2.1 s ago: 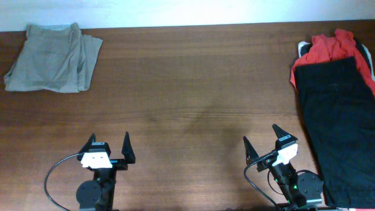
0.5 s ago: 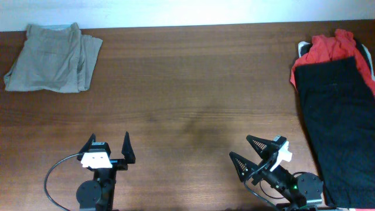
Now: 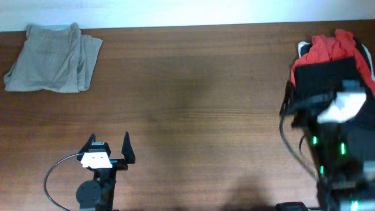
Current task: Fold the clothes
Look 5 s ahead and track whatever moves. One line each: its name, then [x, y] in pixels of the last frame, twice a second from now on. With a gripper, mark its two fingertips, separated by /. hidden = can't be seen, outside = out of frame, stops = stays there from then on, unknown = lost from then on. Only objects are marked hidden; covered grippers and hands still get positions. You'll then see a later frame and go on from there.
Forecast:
right gripper: [289, 81]/[328, 75] [294, 94]/[305, 88] [299, 94]/[306, 90] [305, 90]/[310, 87] [310, 87]/[315, 84] [298, 92]/[306, 88] [303, 91]/[308, 88] [309, 87]/[313, 85] [309, 87]/[314, 84] [304, 92]/[308, 89] [296, 83]/[300, 80]

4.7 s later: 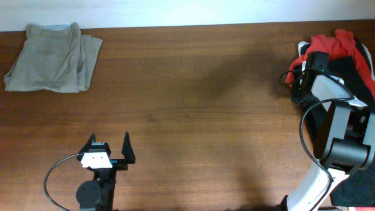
black shorts: [343, 129] [338, 126] [307, 122] [197, 114] [197, 114] [197, 114] [205, 116] [213, 119] [217, 121] [217, 121] [212, 119]
left gripper: [93, 134]/[127, 132] [93, 134]/[127, 132] [93, 134]/[127, 132] [93, 134]/[127, 132] [93, 134]/[127, 132] [93, 134]/[127, 132] [93, 134]/[127, 132] [96, 133]/[129, 132] [120, 117]/[140, 119] [153, 99]/[151, 104] [142, 105]/[140, 109]
right gripper: [301, 94]/[305, 91] [293, 76]/[297, 73] [259, 72]/[264, 71] [193, 94]/[199, 104] [245, 138]/[253, 142] [247, 138]/[251, 141] [261, 140]/[265, 142] [271, 112]/[274, 116] [275, 90]/[279, 96] [275, 90]/[279, 96] [275, 90]/[286, 104]

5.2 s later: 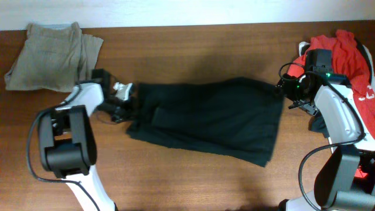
black shorts: [210, 118] [169, 111] [169, 111] [169, 111] [166, 109] [164, 100] [194, 103] [193, 102] [192, 102] [159, 86] [89, 49]
left gripper: [138, 107]/[136, 111] [109, 100]/[107, 103] [114, 90]/[112, 96] [99, 102]/[97, 105] [106, 99]/[103, 102] [139, 81]/[136, 84] [198, 82]/[195, 85] [178, 71]/[175, 79] [171, 86]/[168, 89] [134, 73]/[132, 77] [61, 29]/[60, 33]
right gripper: [275, 90]/[288, 107] [274, 91]/[288, 107] [226, 101]/[227, 110] [238, 99]/[239, 106] [238, 100]/[239, 106] [236, 103]/[240, 107] stops

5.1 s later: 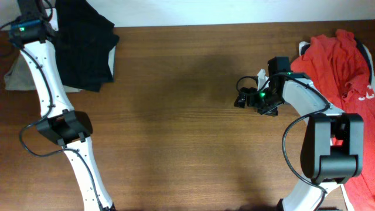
black shorts: [79, 44] [67, 50] [59, 55] stops
left gripper: [52, 23]/[50, 27] [47, 35]/[45, 39] [52, 39]/[47, 45] [67, 32]/[59, 40] [67, 32]/[59, 40] [67, 32]/[59, 40] [67, 32]/[59, 40] [67, 32]/[59, 40] [67, 32]/[59, 40] [91, 62]/[85, 69] [143, 126]/[140, 131]
right gripper: [236, 103]/[240, 107] [236, 103]/[240, 107] [231, 103]/[239, 108] [232, 121]/[254, 120] [259, 167]/[293, 146] [260, 161]/[295, 142] [250, 137]/[283, 123] [249, 134]/[281, 124] stops

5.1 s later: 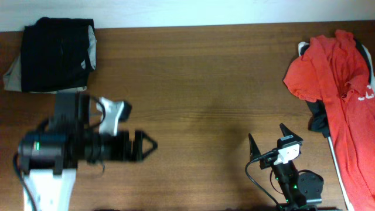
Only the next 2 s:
left gripper: [156, 144]/[155, 148] [109, 131]/[140, 139] [91, 132]/[126, 131] [86, 136]/[119, 131] [86, 136]/[119, 131]

